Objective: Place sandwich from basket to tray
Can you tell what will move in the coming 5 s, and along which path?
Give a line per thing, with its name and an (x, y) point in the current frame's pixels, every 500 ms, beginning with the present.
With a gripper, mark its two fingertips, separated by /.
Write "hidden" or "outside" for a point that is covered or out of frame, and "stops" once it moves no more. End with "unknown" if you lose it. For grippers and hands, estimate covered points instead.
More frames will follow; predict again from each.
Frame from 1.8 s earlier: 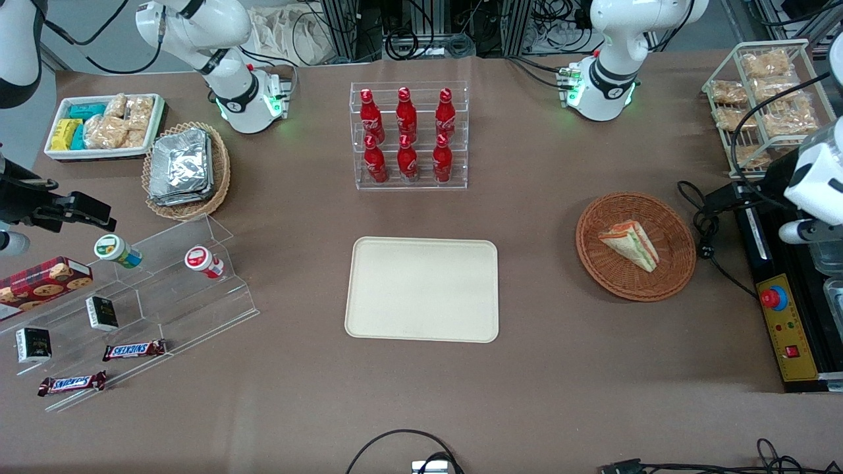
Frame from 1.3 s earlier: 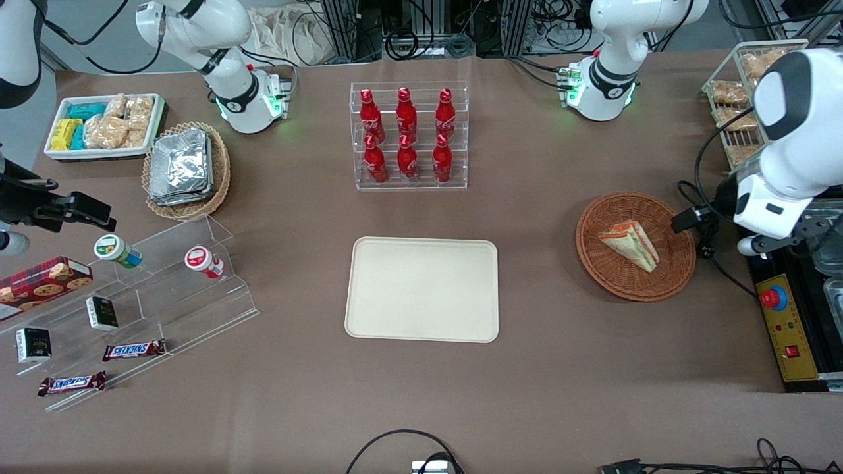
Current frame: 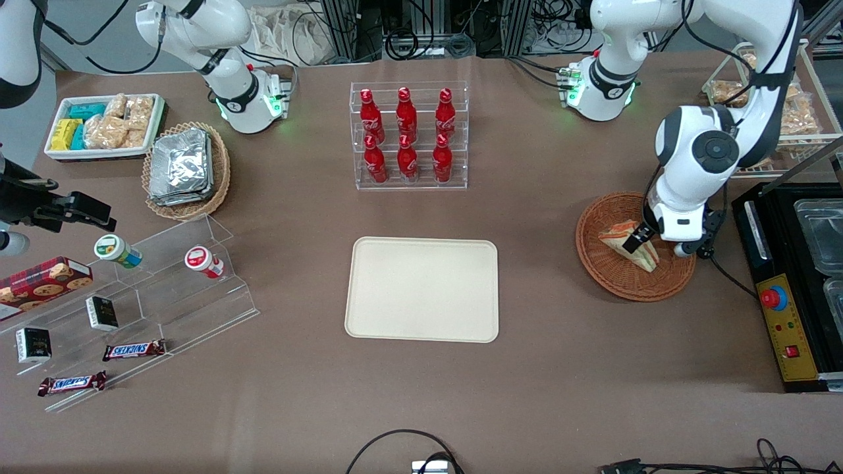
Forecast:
triangular sandwich: (631, 245) (631, 245) (631, 246) (632, 247) (636, 248) (644, 249) (620, 254) (586, 256) (543, 273) (503, 288) (481, 293)
gripper: (631, 248)/(655, 225) (619, 252)/(641, 229) (617, 250)/(638, 229) (623, 245)/(631, 237) (634, 238)/(645, 232) (643, 229)/(655, 228) (612, 234)/(626, 235) (582, 231)/(597, 234) (533, 249)/(547, 251) (491, 263)/(505, 265) (483, 280)/(496, 281)

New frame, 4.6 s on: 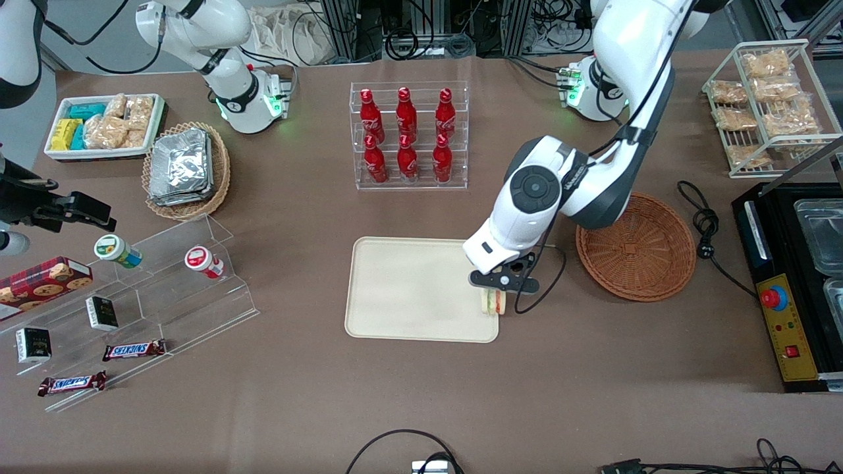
triangular sandwich: (493, 292) (477, 293) (462, 293) stops
gripper: (487, 268)/(500, 270) (480, 283)/(493, 284) (459, 283)/(472, 285) (454, 280)/(467, 282) (455, 280)/(471, 283) (446, 279)/(481, 283) (451, 287)/(488, 287) (485, 300)/(526, 293) (525, 302)/(569, 288) (564, 303)/(608, 285) (575, 304)/(619, 285)

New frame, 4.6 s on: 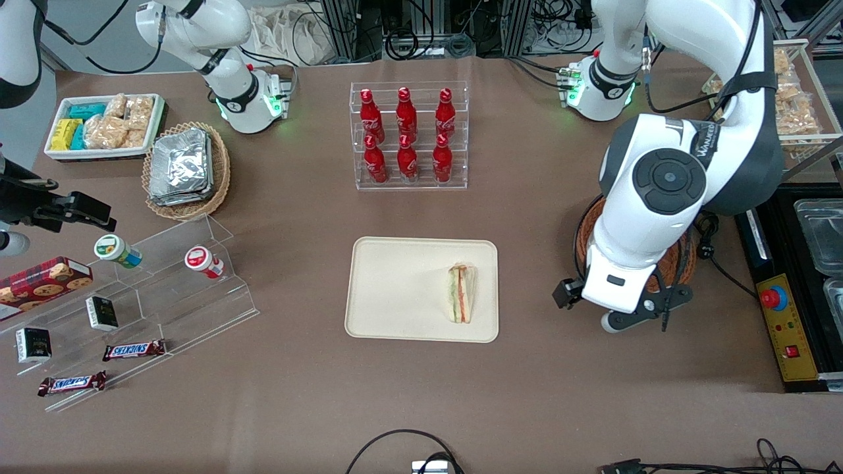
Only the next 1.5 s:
gripper: (569, 304)/(613, 286) (584, 304)/(628, 284) (640, 292)/(688, 273) (700, 244)/(755, 235)

